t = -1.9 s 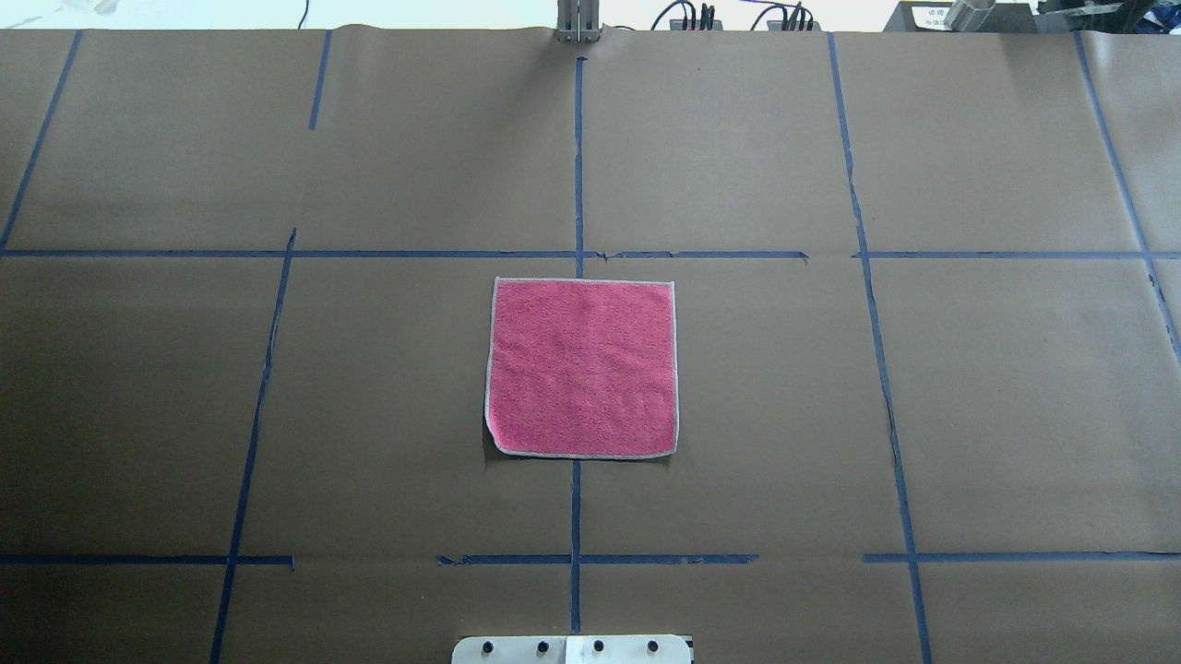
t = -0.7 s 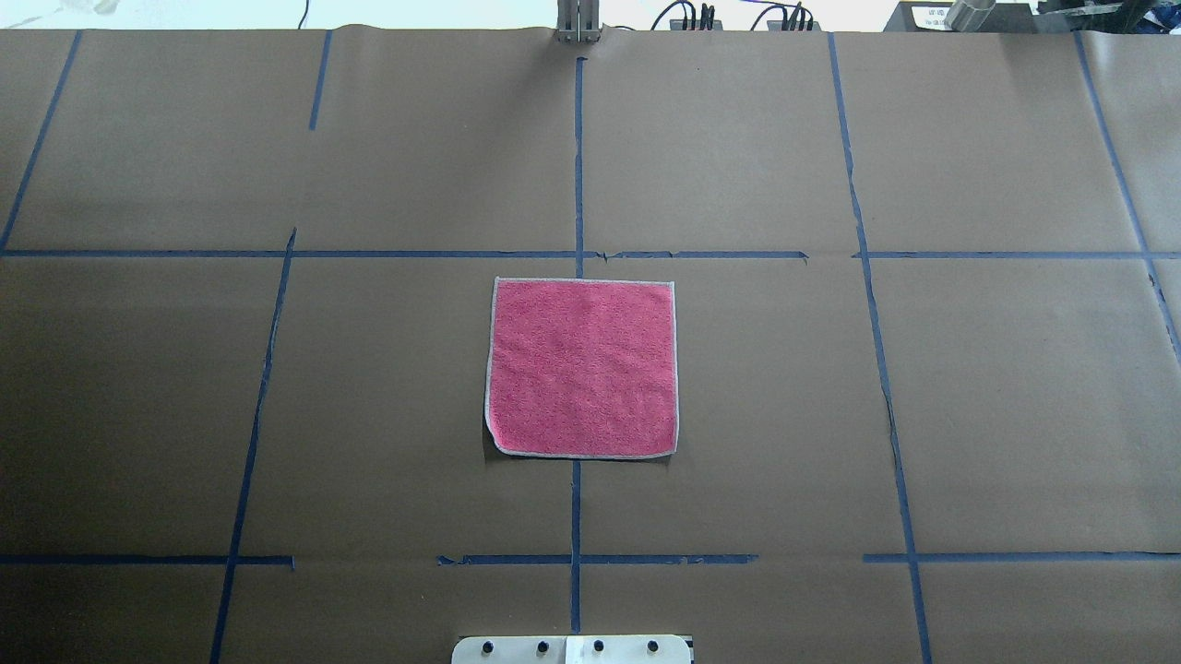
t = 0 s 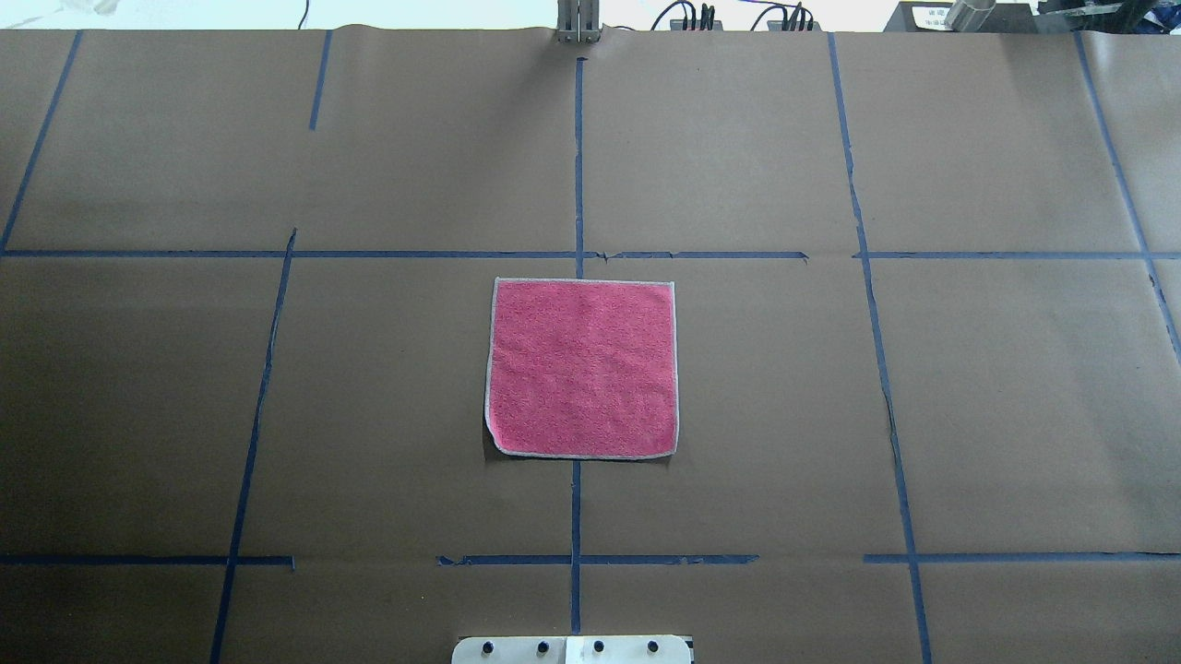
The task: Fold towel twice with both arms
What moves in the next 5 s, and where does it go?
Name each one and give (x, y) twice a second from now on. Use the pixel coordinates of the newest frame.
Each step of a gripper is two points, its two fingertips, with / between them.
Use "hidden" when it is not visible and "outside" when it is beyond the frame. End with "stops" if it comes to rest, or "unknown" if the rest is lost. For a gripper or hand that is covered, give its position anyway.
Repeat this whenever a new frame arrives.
robot's left gripper: outside (4, 261)/(84, 261) (274, 337)/(353, 323) (406, 420)/(477, 401) (459, 434)/(518, 415) (480, 451)/(512, 442) (497, 449)/(498, 449) stops
robot's right gripper: outside (1176, 204)/outside (1050, 201)/(1116, 212) (922, 213)/(989, 231) (833, 243)/(902, 265) (817, 251)/(885, 274) (815, 253)/(883, 276) (793, 271)/(861, 293) (705, 346)/(772, 370) (651, 413)/(717, 435) (652, 437)/(704, 453)

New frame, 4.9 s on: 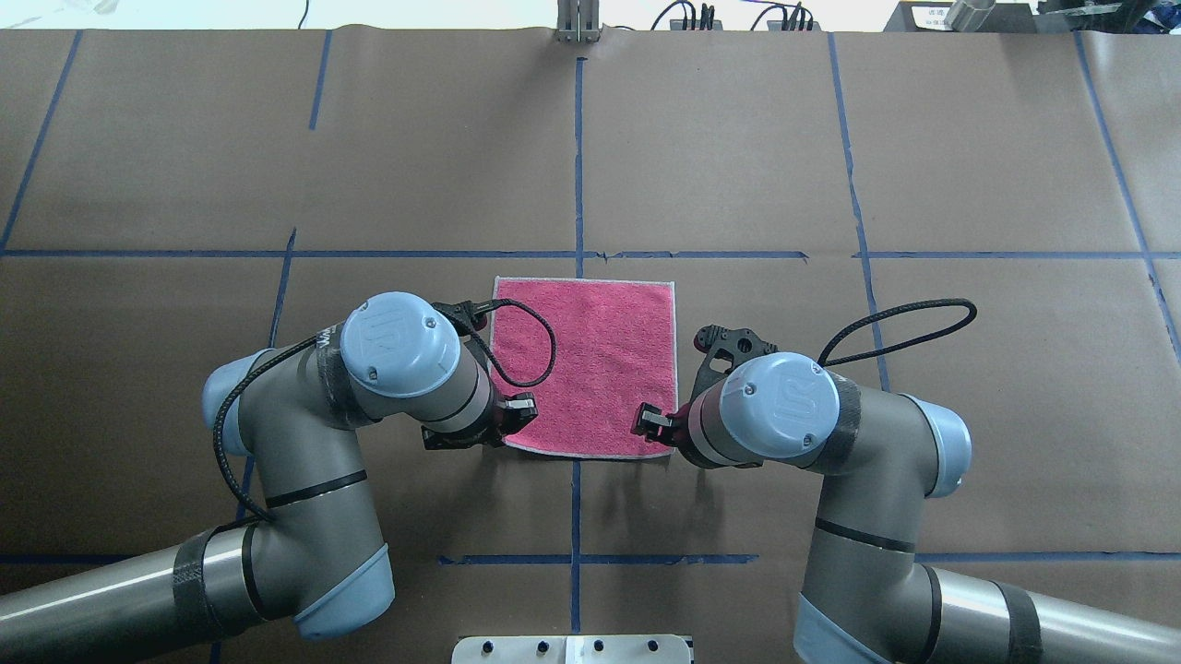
pink and grey towel: (583, 367) (583, 367) (583, 367) (583, 366) (583, 366) (583, 354) (583, 336) (585, 331) (585, 325) stops
robot's left gripper: (497, 440)/(498, 440) (497, 441)/(497, 440) (496, 441)/(496, 441) (496, 441)/(496, 441) (497, 440)/(498, 440) (498, 420)/(499, 420) (503, 371)/(504, 370) (496, 341)/(497, 341) (498, 332)/(498, 332) (489, 304)/(495, 302) (464, 275)/(510, 252)
robot's right gripper: (650, 434)/(707, 452) (657, 441)/(693, 452) (655, 442)/(687, 452) (658, 445)/(682, 453) (669, 447)/(669, 447) (674, 411)/(674, 411) (680, 375)/(680, 375) (685, 348)/(685, 348) (680, 320)/(681, 320) (674, 276)/(678, 278) (650, 235)/(696, 258)

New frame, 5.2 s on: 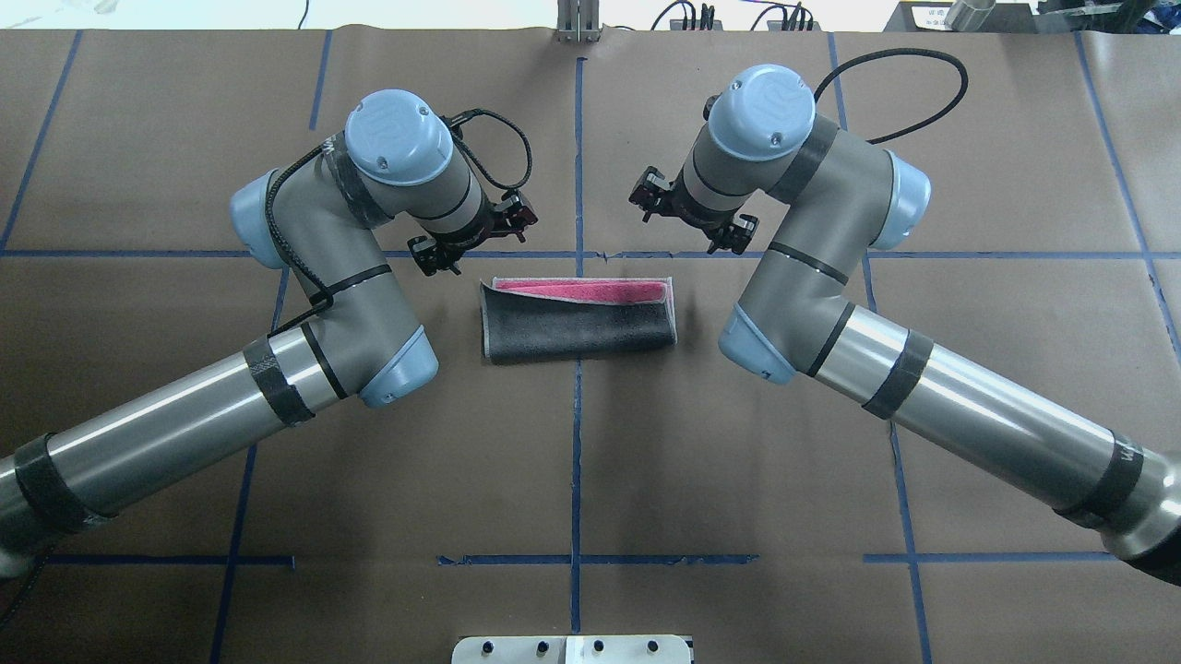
pink and grey towel: (579, 319) (579, 319) (579, 319) (579, 319) (584, 318) (600, 312) (618, 308) (628, 305) (636, 298) stops
robot's left gripper: (458, 270)/(517, 241) (474, 312)/(533, 282) (473, 360)/(525, 326) (479, 367)/(521, 339) (496, 358)/(508, 350) (514, 344)/(516, 343) (557, 326)/(559, 325) (637, 294)/(639, 293) (675, 280)/(676, 279) (677, 298)/(712, 276) (651, 280)/(709, 241)
robot's right gripper: (651, 219)/(707, 246) (683, 187)/(744, 216) (728, 177)/(795, 199) (751, 180)/(819, 201) (760, 182)/(829, 203) (782, 188)/(852, 206) (806, 198)/(877, 215) (856, 228)/(929, 241) (899, 241)/(973, 250) (905, 242)/(979, 251) (916, 242)/(991, 249)

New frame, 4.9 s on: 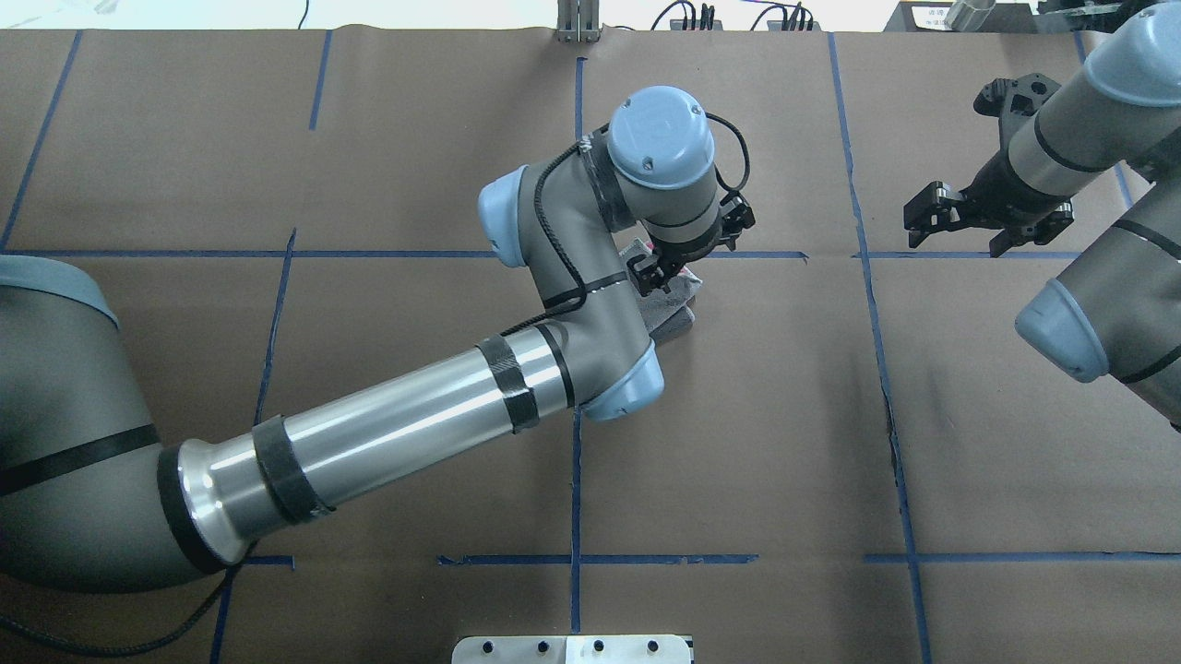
robot's left gripper: (661, 286)/(719, 248) (519, 265)/(584, 230) (296, 237)/(373, 216) (34, 185)/(115, 179) outside outside outside outside stops
robot's right gripper: (913, 242)/(988, 249) (974, 238)/(1049, 237) (1131, 234)/outside outside outside outside outside outside outside outside outside

